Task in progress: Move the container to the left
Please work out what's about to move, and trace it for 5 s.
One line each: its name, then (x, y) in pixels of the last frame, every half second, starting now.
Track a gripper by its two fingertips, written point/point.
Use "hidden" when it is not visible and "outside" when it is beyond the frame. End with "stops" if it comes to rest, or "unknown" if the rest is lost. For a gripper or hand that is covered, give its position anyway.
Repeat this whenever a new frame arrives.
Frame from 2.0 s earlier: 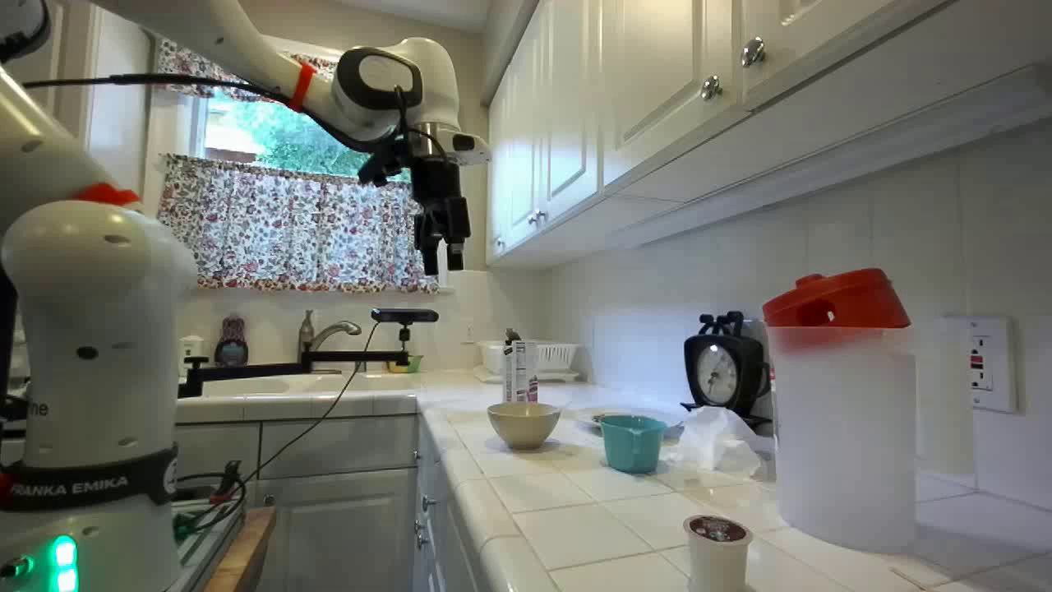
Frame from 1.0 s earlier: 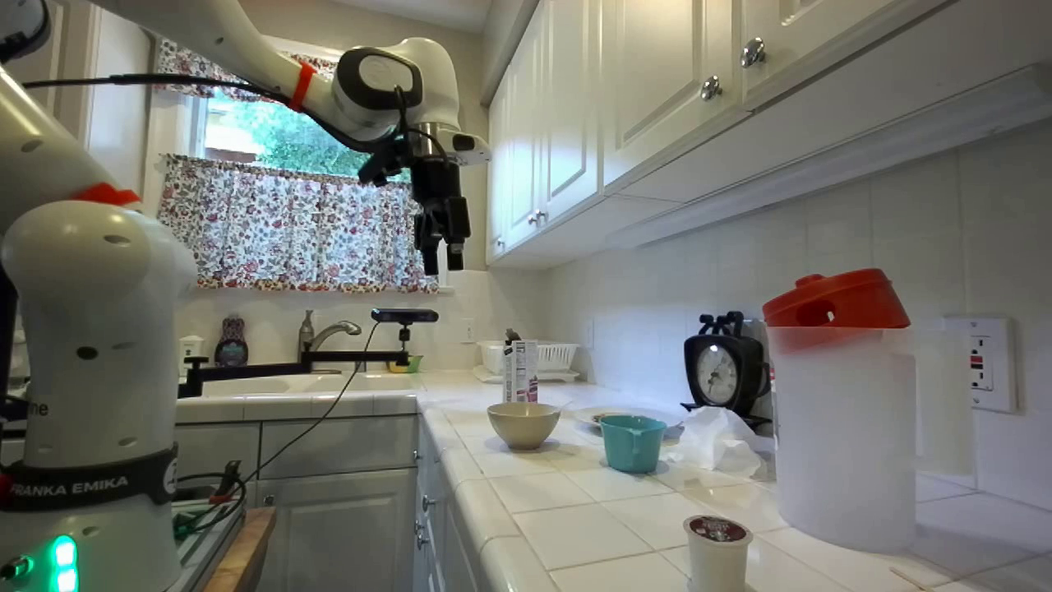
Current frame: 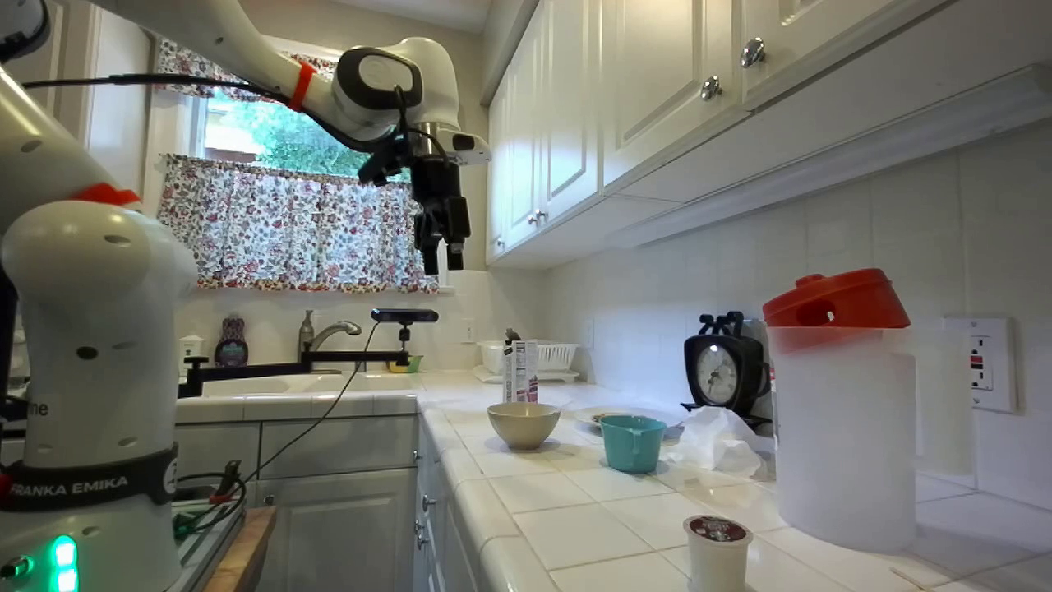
gripper: (457, 269)/(434, 275) (457, 269)/(434, 275) (453, 270)/(436, 274) (451, 269)/(454, 270) (462, 272)/(487, 270) (497, 268)/(542, 258) (523, 258)/(594, 240) (535, 265)/(607, 244) (658, 293)/(732, 247) (809, 329)/(891, 273) (875, 367)/(950, 315)

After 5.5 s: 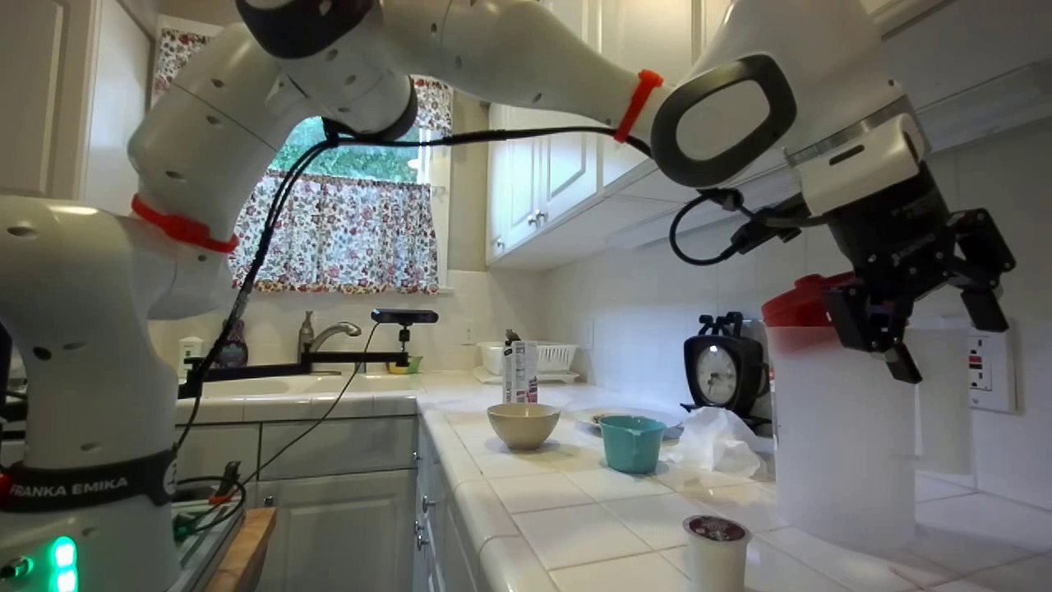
translucent pitcher with red lid: (850, 411) (879, 405) (885, 398) (817, 354) (775, 333) (812, 302) (818, 272) (789, 283) (690, 324) (654, 345) (637, 351)
gripper: (913, 379)/(991, 331) (947, 375)/(983, 353) (944, 375)/(978, 354) (854, 327)/(881, 315) (806, 307)/(836, 300) (858, 256)/(891, 244) (858, 226)/(891, 212) (830, 250)/(861, 238) (720, 307)/(750, 300) (676, 317)/(705, 311) (661, 326)/(688, 321)

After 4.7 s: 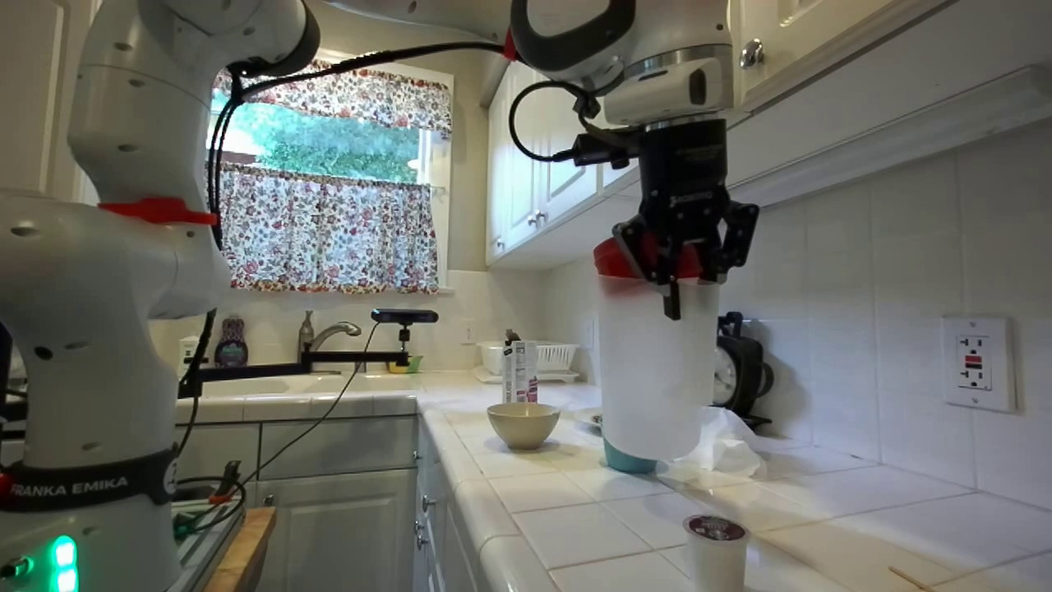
translucent pitcher with red lid: (656, 349) (621, 351) (586, 346) (565, 343) (562, 340) (575, 325) (588, 310) (585, 304) (564, 307) (539, 312) (505, 322)
gripper: (676, 319)/(705, 313) (641, 325)/(666, 320) (612, 315)/(635, 313) (590, 305)/(610, 303) (589, 305)/(608, 304) (610, 284)/(628, 281) (608, 258)/(619, 255) (612, 262)/(620, 260) (589, 270)/(594, 267) (559, 277)/(562, 275) (529, 292)/(531, 290)

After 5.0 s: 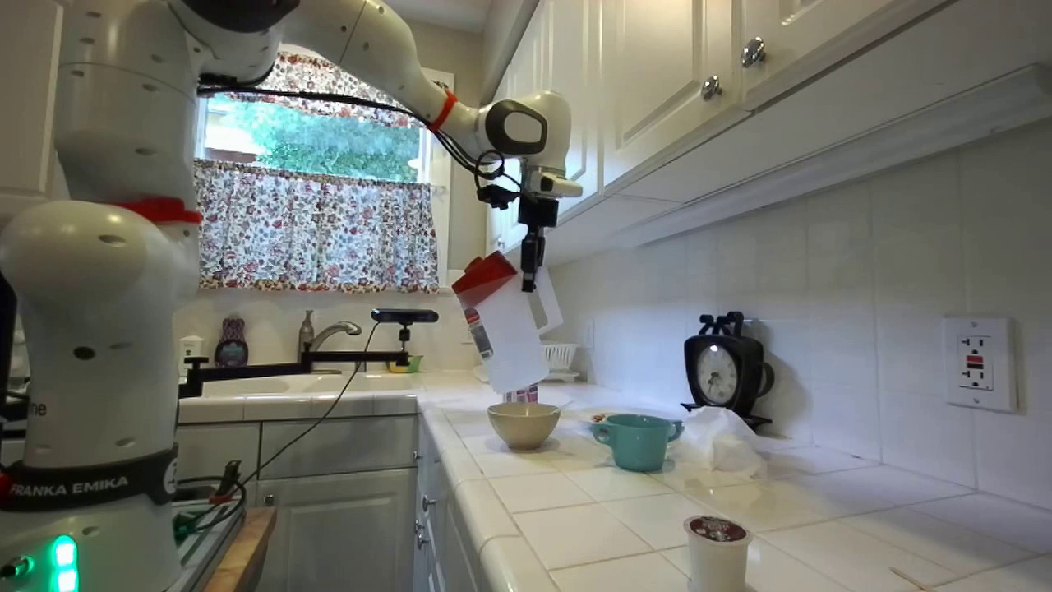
translucent pitcher with red lid: (505, 322) (488, 333) (488, 345) (493, 352) (491, 357) (495, 362) stops
gripper: (529, 292)/(531, 290) (513, 309)/(515, 305) (516, 324)/(519, 321) (520, 329)/(525, 326) (516, 336)/(522, 334) (520, 344)/(526, 342) (521, 344)/(527, 342) (521, 344)/(527, 342) (520, 345)/(527, 343) (518, 342)/(533, 338) (528, 341)/(546, 337)

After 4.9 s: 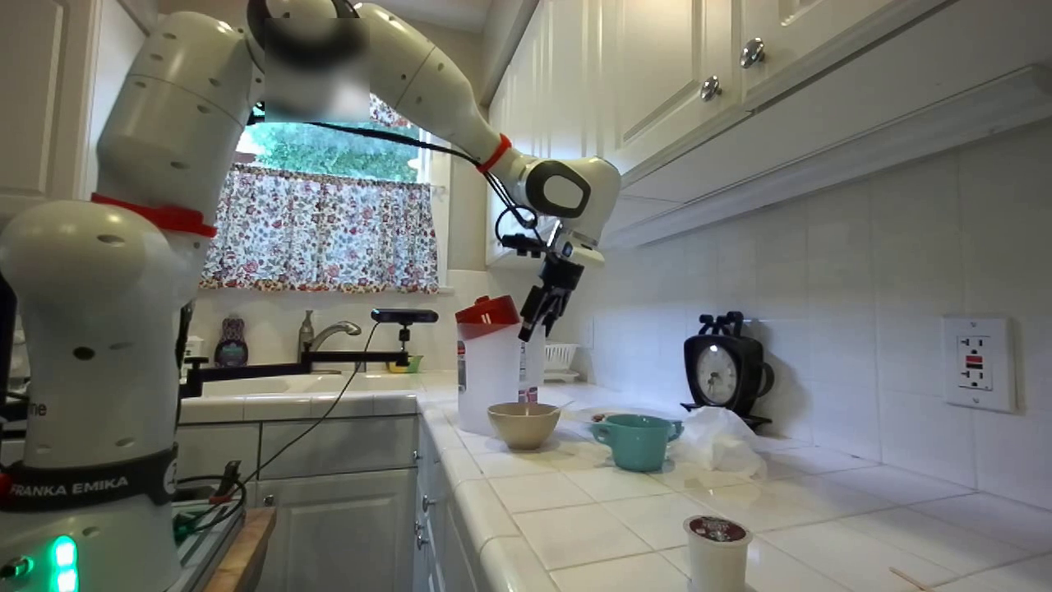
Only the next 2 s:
gripper: (525, 341)/(543, 336) (540, 339)/(557, 335) (553, 326)/(570, 323) (554, 304)/(567, 304) (539, 287)/(539, 292)

